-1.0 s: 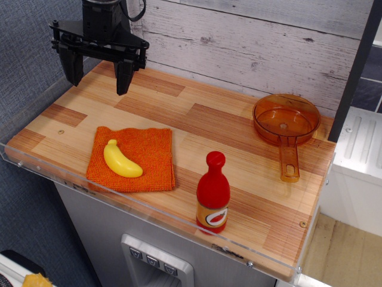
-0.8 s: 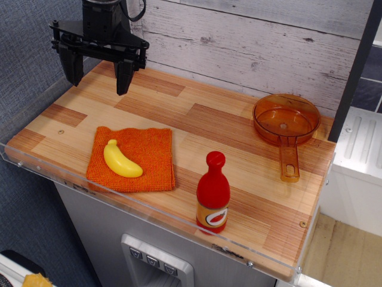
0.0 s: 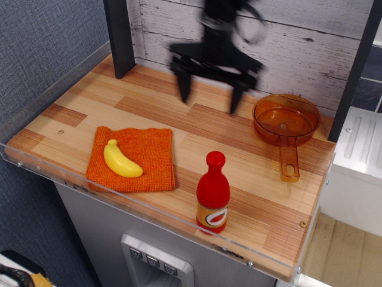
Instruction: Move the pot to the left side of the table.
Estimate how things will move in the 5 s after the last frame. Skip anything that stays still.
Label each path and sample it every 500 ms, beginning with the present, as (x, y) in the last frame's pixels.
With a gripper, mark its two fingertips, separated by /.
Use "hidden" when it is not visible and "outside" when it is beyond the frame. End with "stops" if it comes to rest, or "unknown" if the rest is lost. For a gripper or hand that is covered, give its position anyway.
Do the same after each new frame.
orange translucent pot with handle: (287, 127) (287, 127) (287, 127) (286, 127) (281, 128) (262, 112) (196, 89) (152, 87) (127, 87) (131, 88) (130, 88)
black two-finger gripper: (184, 102)/(232, 114) (251, 130)/(300, 142) (272, 148)/(321, 158) (262, 157)/(305, 166) (263, 167)/(288, 171) (244, 153)/(270, 157) (198, 131)/(223, 124) (176, 118)/(193, 108) (155, 109)/(168, 99) (158, 111)/(171, 99) (153, 112)/(173, 94)

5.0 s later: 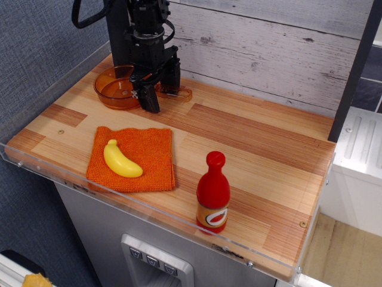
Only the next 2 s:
black two-finger gripper: (153, 112)/(173, 94) (159, 100)/(186, 86) (162, 83)/(196, 72) (115, 88)/(157, 89) (68, 94)/(118, 105)

